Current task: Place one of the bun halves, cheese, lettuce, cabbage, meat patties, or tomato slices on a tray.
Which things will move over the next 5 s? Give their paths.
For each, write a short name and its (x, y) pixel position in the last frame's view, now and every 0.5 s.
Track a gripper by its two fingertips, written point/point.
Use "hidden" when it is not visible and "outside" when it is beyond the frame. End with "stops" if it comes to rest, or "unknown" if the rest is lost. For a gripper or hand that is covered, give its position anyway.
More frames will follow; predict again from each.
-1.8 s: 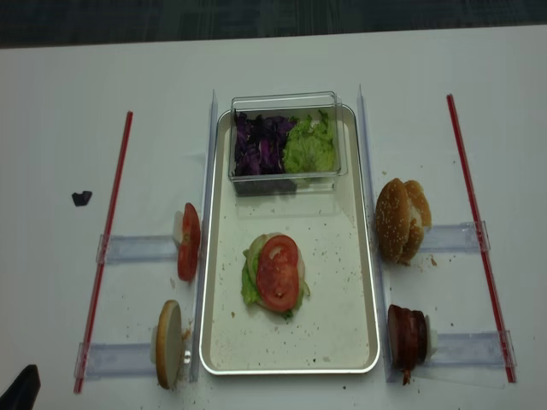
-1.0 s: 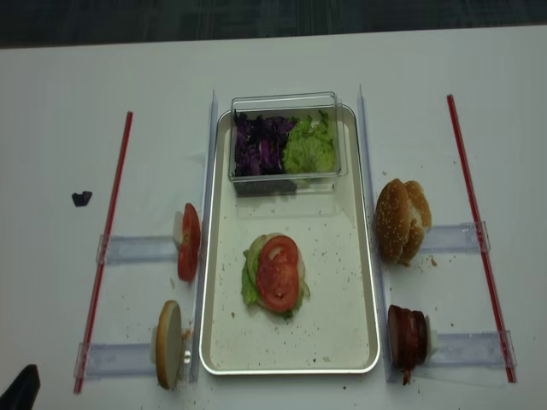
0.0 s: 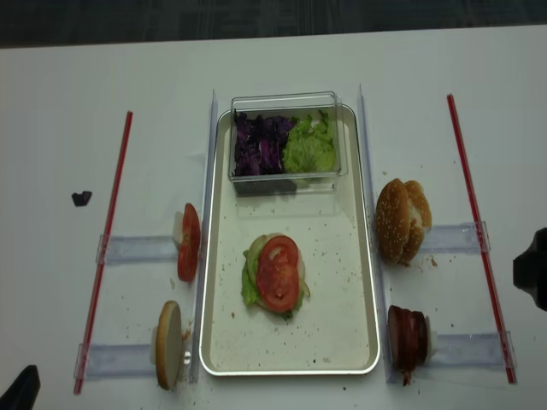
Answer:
robot's right gripper: outside (531, 289)/outside (509, 288)/outside (494, 303)/outside (459, 338)/(522, 323) (414, 379)/(479, 353) (405, 391)/(472, 365) (382, 376)/(443, 355) (355, 337)/(409, 319) (364, 332)/(412, 316) (361, 323)/(406, 312)

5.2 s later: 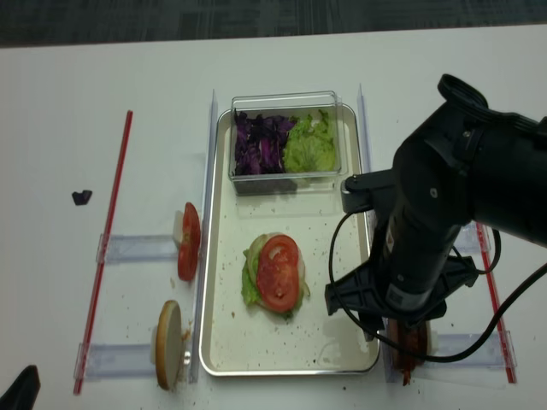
round meat patty slice: (397, 337) (397, 337) (397, 337) (397, 337) (397, 337) (397, 337) (397, 337) (397, 337) (398, 335) (399, 333) (399, 326)
robot's right gripper: (364, 329)/(404, 319) (367, 320)/(405, 311) (372, 316)/(410, 306) (372, 318)/(410, 309) (373, 325)/(407, 316) (375, 324)/(404, 317) (380, 323)/(401, 317) (388, 322)/(401, 318) (391, 321)/(402, 317) (393, 318)/(404, 315) (395, 317)/(407, 314)

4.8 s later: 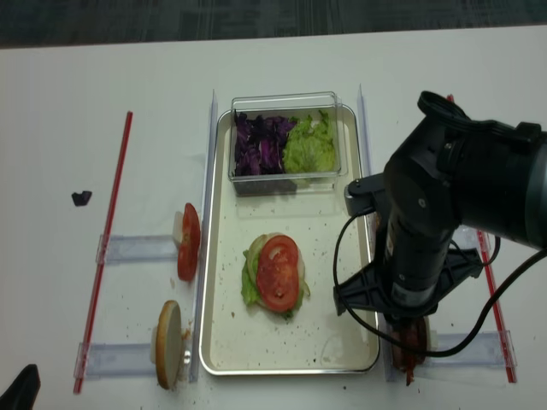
round meat patty slice: (399, 331) (398, 320) (398, 308) (397, 304) (373, 296) (346, 289) (321, 283) (296, 277) (291, 271) (290, 266) (282, 279)
robot's right gripper: (395, 319)/(406, 315) (395, 309)/(407, 305) (387, 283)/(399, 280) (387, 281)/(399, 277) (369, 281)/(381, 277) (319, 278)/(330, 274) (271, 262)/(282, 260) (262, 264)/(273, 262) (262, 265)/(272, 263) (275, 247)/(283, 247) (261, 269)/(268, 270)

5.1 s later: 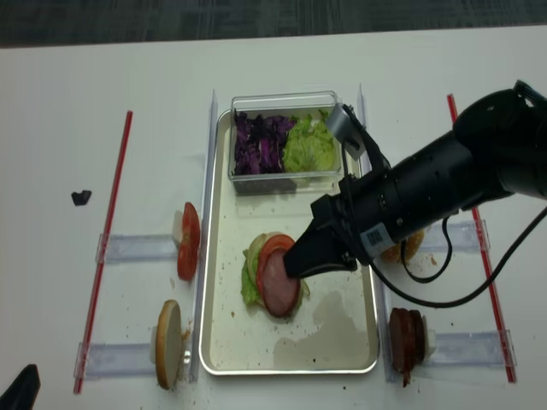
round meat patty slice: (279, 283) (266, 282) (263, 277) (270, 260) (273, 255) (272, 257) (272, 258) (272, 260) (272, 260) (273, 261) (276, 266)
robot's right gripper: (260, 270)/(266, 271) (243, 267)/(248, 269) (240, 264)/(245, 267) (250, 245)/(255, 248) (254, 245)/(258, 248) (251, 241)/(255, 245) (254, 251)/(258, 254) (253, 249)/(258, 252) (254, 251)/(258, 254) stops

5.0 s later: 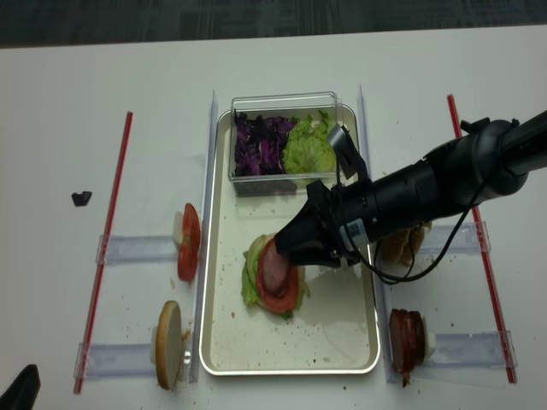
robot's right gripper: (249, 248)/(262, 257) (243, 241)/(266, 258) (241, 238)/(267, 257) (243, 246)/(270, 264) (243, 244)/(274, 257) (253, 230)/(290, 238) (274, 189)/(316, 188) (322, 166)/(368, 151) (363, 153)/(410, 127) (371, 151)/(417, 123) (429, 127)/(481, 107)

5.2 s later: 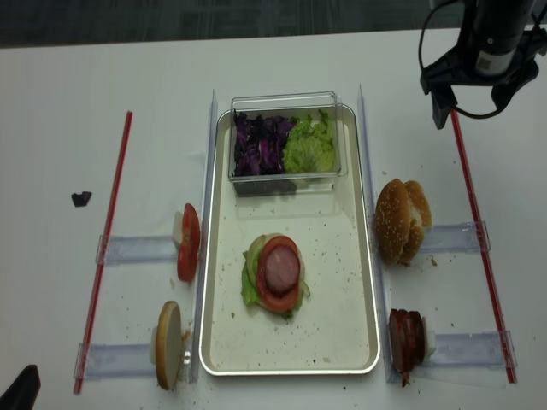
robot's right gripper: (456, 120)/(509, 104) (497, 113)/outside (494, 110)/outside (526, 79)/outside outside outside outside outside outside outside outside

